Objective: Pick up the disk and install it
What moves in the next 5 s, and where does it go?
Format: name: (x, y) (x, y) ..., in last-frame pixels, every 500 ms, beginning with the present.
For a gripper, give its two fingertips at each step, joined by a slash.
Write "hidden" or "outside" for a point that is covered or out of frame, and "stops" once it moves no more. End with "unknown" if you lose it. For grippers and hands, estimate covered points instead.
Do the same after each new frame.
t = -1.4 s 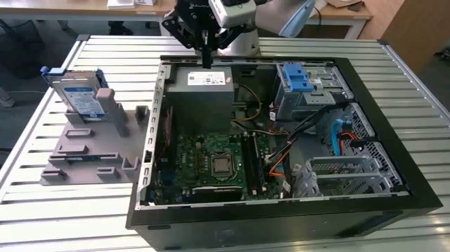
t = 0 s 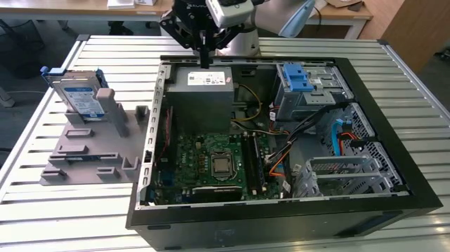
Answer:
black robot gripper: (203, 68)/(207, 68) (202, 68)/(206, 68) (201, 68)/(205, 68) (200, 68)/(205, 68) (199, 68)/(204, 68) (198, 68)/(203, 68) (198, 69)/(202, 69) (197, 69)/(202, 69) (197, 69)/(201, 69) stops

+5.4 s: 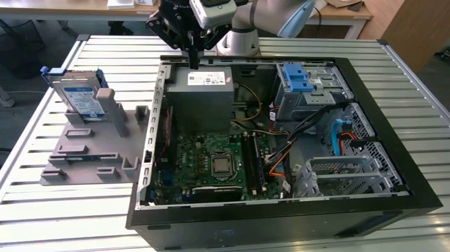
black robot gripper: (192, 69)/(196, 69) (191, 68)/(195, 68) (190, 67)/(194, 67) (189, 66)/(194, 66) (188, 66)/(192, 66) (186, 66)/(190, 66) (184, 66)/(188, 66) (182, 66)/(186, 66) (180, 66)/(185, 66) stops

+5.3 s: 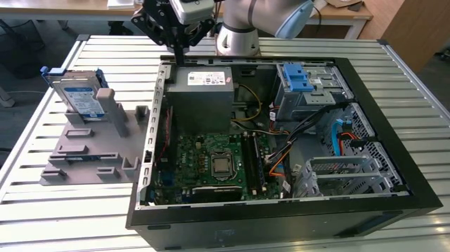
black robot gripper: (178, 65)/(182, 65) (177, 65)/(181, 65) (175, 66)/(180, 66) (175, 66)/(179, 66) (174, 67)/(178, 67) (174, 67)/(178, 67) (173, 66)/(177, 66) (171, 64)/(175, 64) stops

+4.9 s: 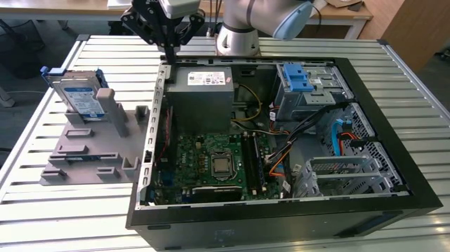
black robot gripper: (169, 64)/(173, 64) (167, 64)/(171, 64) (164, 64)/(168, 64) (162, 64)/(167, 64) (160, 63)/(165, 63) (157, 62)/(162, 62) (156, 62)/(161, 62) (154, 62)/(159, 62) (153, 62)/(157, 62) stops

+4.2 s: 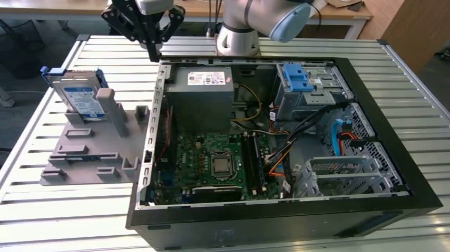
black robot gripper: (153, 62)/(157, 62) (151, 61)/(155, 61) (150, 61)/(154, 61) (148, 61)/(153, 61) (147, 61)/(151, 61) (145, 61)/(150, 61) (144, 61)/(149, 61) (143, 61)/(148, 61) (142, 61)/(146, 61) (140, 61)/(145, 61) (138, 61)/(143, 61)

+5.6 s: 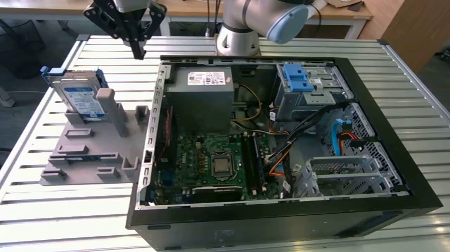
black robot gripper: (136, 59)/(141, 59) (135, 58)/(139, 59) (133, 58)/(137, 58) (131, 58)/(136, 58) (129, 58)/(134, 58) (127, 57)/(132, 57) (125, 57)/(130, 57) (123, 57)/(128, 57) (122, 57)/(127, 57) stops

